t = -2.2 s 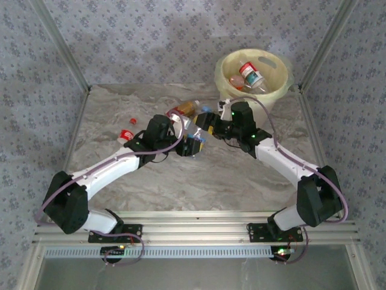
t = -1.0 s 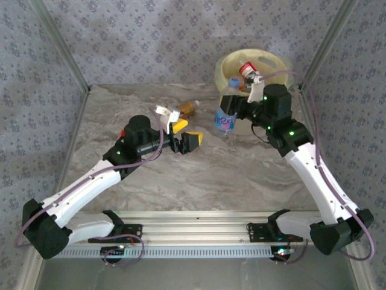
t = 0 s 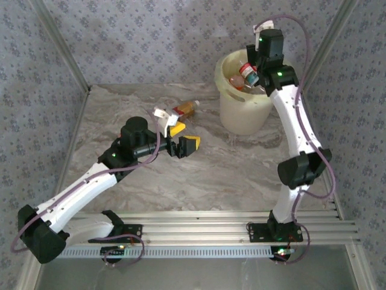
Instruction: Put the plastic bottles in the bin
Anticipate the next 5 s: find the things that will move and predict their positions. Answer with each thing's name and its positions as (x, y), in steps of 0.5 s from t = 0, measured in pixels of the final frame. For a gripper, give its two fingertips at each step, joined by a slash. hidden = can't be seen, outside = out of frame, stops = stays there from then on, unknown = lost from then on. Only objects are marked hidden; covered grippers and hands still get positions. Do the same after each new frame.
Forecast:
tea bottle with gold and red label: (183, 110) (183, 110) (183, 110) (183, 110) (183, 110) (183, 110) (184, 112) (184, 112) (185, 112) (188, 113) (194, 119)
robot's left gripper: (185, 127)/(199, 139) (184, 129)/(198, 141) (183, 127)/(199, 139) (170, 124)/(188, 134) (160, 119)/(179, 128) (161, 115)/(178, 123) (162, 106)/(177, 114) (164, 108)/(178, 116) (169, 112)/(182, 120) (175, 118)/(183, 123) (178, 120)/(186, 123)
robot's right gripper: (256, 47)/(272, 44) (260, 57)/(275, 53) (252, 59)/(275, 53) (244, 67)/(269, 65) (231, 105)/(251, 104) (215, 138)/(231, 136) (205, 149)/(220, 146) (204, 149)/(220, 146) (204, 150)/(220, 147) (204, 149)/(220, 147) (212, 140)/(229, 143)

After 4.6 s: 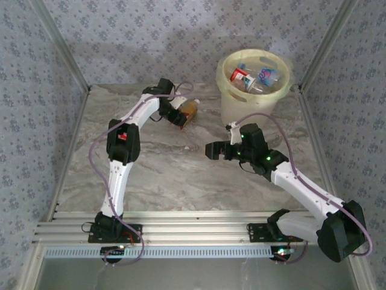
tea bottle with gold and red label: (188, 114) (195, 120) (202, 127) (206, 133) (215, 129) (234, 105) (249, 79) (252, 73) (254, 79) stops
robot's left gripper: (175, 119)/(183, 123) (181, 123)/(190, 126) (193, 140)/(201, 144) (199, 145)/(208, 151) (199, 143)/(213, 153) (200, 127)/(212, 140) (193, 120)/(206, 134) (179, 121)/(196, 136) (172, 123)/(191, 137) (155, 120)/(175, 130) (134, 125)/(156, 129)
robot's right gripper: (206, 148)/(222, 147) (213, 136)/(229, 141) (208, 125)/(221, 132) (207, 127)/(216, 133) (211, 126)/(220, 130) (233, 100)/(246, 98) (245, 67)/(262, 63) (248, 66)/(263, 58) (245, 80)/(262, 70) (239, 80)/(262, 73) (228, 98)/(248, 95)

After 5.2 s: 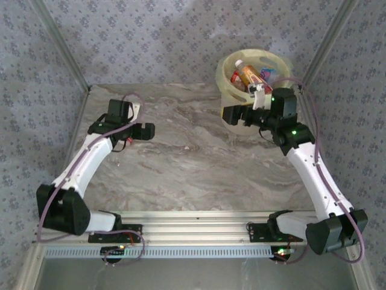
clear cola bottle with red cap: (123, 142) (123, 142) (123, 142) (125, 141) (134, 139) (167, 130) (198, 130) (206, 130) (210, 127) (242, 94) (267, 59)
robot's left gripper: (129, 128)/(150, 130) (113, 140)/(134, 139) (112, 142)/(132, 141) (116, 156)/(135, 154) (126, 155)/(138, 153) (163, 142)/(172, 142) (194, 144)/(201, 146) (201, 146)/(208, 148) (199, 143)/(212, 148) (192, 128)/(204, 138) (189, 131)/(203, 141)
robot's right gripper: (222, 110)/(238, 107) (204, 133)/(217, 129) (202, 133)/(215, 130) (201, 134)/(214, 131) (199, 137)/(213, 135) (201, 129)/(214, 133) (200, 124)/(211, 130) (200, 124)/(208, 129) (206, 124)/(213, 127) (235, 91)/(247, 90) (261, 48)/(277, 48)

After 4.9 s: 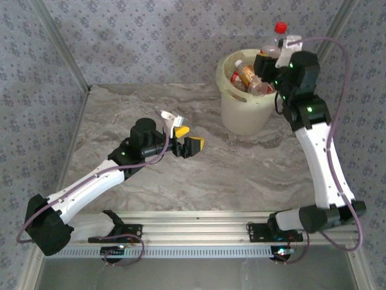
clear cola bottle with red cap: (267, 62) (267, 45) (262, 59) (261, 64) (261, 67) (261, 68) (261, 69) stops
robot's left gripper: (189, 130)/(203, 140) (187, 130)/(202, 140) (188, 130)/(203, 140) (188, 130)/(203, 139) (188, 130)/(203, 139) (188, 130)/(203, 139) (188, 130)/(203, 139) (188, 130)/(203, 139) (182, 126)/(199, 135) (159, 118)/(179, 125) (130, 135)/(151, 135)
robot's right gripper: (261, 56)/(276, 57) (263, 39)/(278, 36) (255, 61)/(269, 54) (251, 65)/(271, 56) (264, 51)/(281, 52) (256, 60)/(272, 61) (254, 67)/(267, 66) (257, 71)/(269, 70) (257, 68)/(279, 67) (260, 84)/(284, 84) (261, 123)/(284, 124)

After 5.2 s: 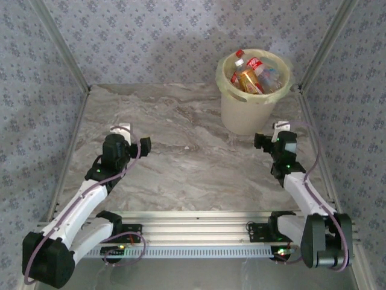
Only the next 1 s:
robot's left gripper: (123, 138)/(145, 138) (111, 143)/(134, 141) (106, 146)/(127, 143)

